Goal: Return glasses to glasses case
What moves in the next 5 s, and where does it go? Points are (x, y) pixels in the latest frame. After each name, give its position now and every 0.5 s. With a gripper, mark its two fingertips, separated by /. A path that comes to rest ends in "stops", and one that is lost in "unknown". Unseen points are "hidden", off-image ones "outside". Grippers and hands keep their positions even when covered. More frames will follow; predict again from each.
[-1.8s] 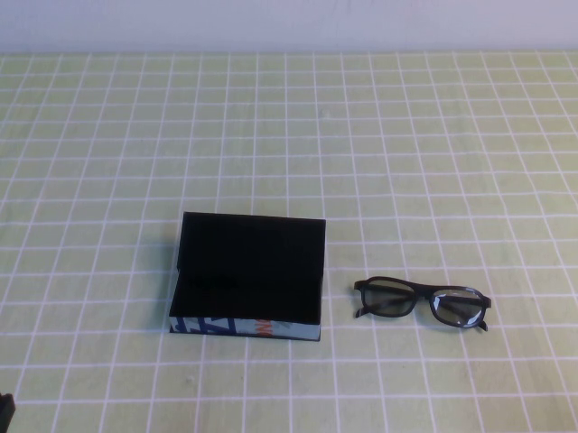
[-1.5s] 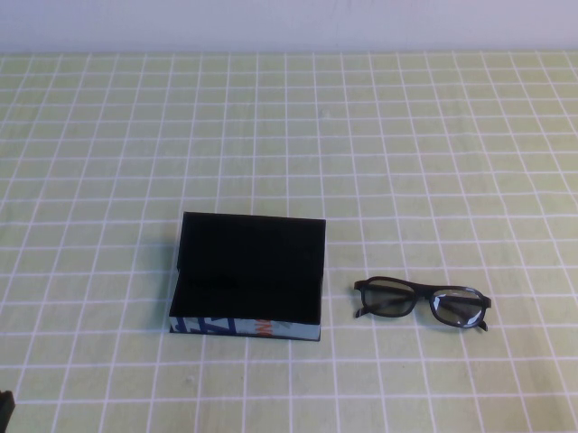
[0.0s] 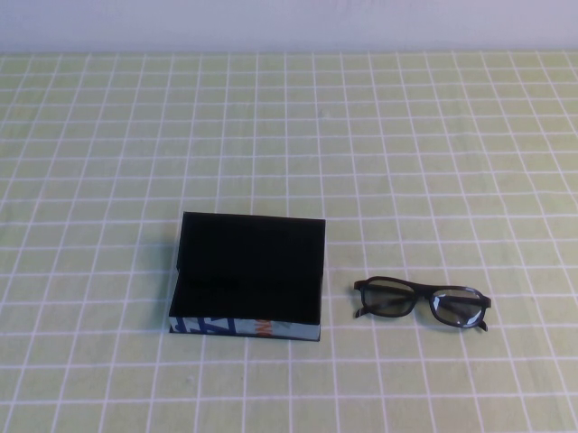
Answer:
black-framed glasses: (422, 302) (422, 302) (422, 302) (422, 302) (422, 302) (422, 302) (422, 302) (412, 286) (395, 258) (379, 231) (247, 255)
robot's left gripper: outside outside outside outside (5, 341)/(5, 341) (58, 346)/(58, 346) (58, 334)/(58, 334) (58, 334)/(58, 334) (58, 334)/(58, 334) (60, 353)/(60, 353) (60, 355)/(60, 355)
robot's right gripper: outside outside outside outside (569, 261)/(569, 261) (479, 237)/(480, 236) (435, 262)/(452, 238) (422, 300)/(435, 275) (421, 305)/(423, 301) (399, 244)/(400, 242) (245, 255)/(246, 252)

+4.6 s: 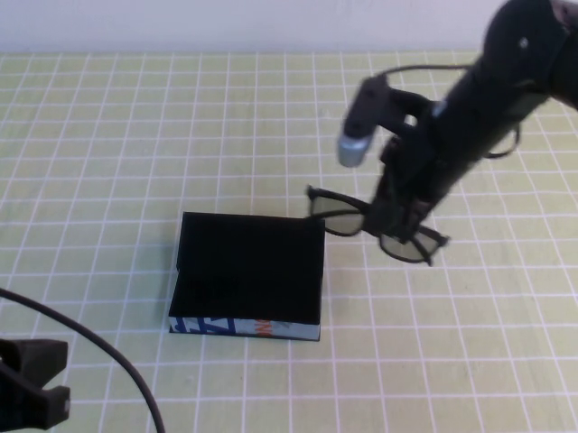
black-framed glasses: (376, 226) (247, 260) (246, 282) (249, 298) (249, 298) (249, 298) (249, 298) (249, 298) (249, 300) (249, 300) hidden
black glasses case: (248, 276) (248, 276) (248, 276) (248, 276) (248, 276) (248, 276) (248, 276) (249, 276) (249, 276) (247, 286) (244, 304)
robot's left gripper: (60, 354)/(60, 354) (60, 360)/(60, 360) (60, 365)/(60, 365) (60, 367)/(60, 367) (78, 386)/(78, 386) (150, 339)/(150, 339) (192, 337)/(192, 337) (193, 339)/(193, 339) (196, 331)/(196, 331) (196, 330)/(196, 330) (214, 380)/(214, 380)
robot's right gripper: (371, 230)/(372, 227) (240, 269)/(240, 265) (240, 279)/(241, 276) (245, 289)/(247, 275) (242, 177)/(243, 176) (308, 142)/(308, 142) (296, 192)/(296, 192) (284, 211)/(285, 211) (263, 208)/(263, 208) (232, 229)/(232, 229) (240, 289)/(240, 289)

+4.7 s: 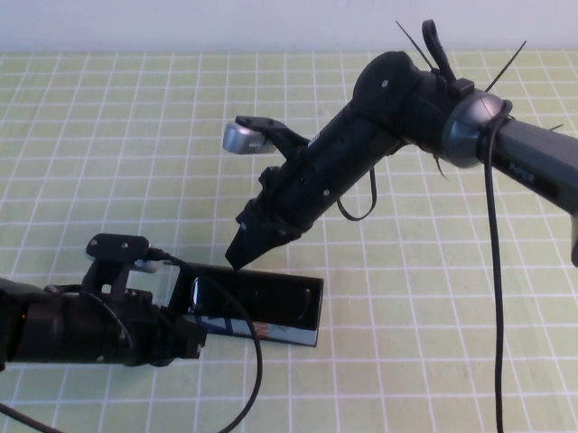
robot's left gripper: (202, 336)/(202, 336) (200, 364)/(200, 364) (90, 333)/(90, 333) outside outside outside outside outside outside outside outside
robot's right gripper: (233, 258)/(233, 258) (248, 292)/(248, 292) (252, 298)/(252, 298) (246, 220)/(246, 220) (340, 69)/(340, 69) outside outside outside outside stops

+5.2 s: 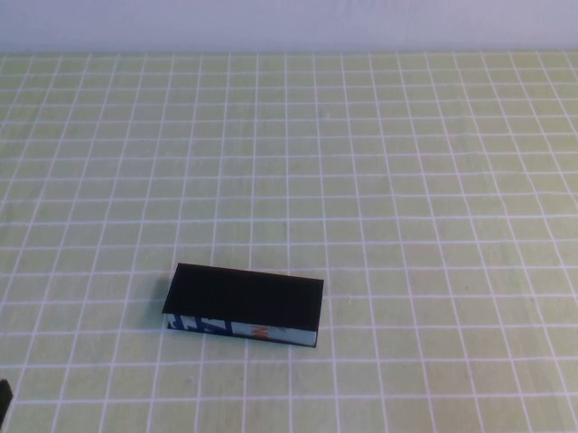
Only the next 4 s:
robot's left gripper: outside (16, 412)/(16, 412) stops

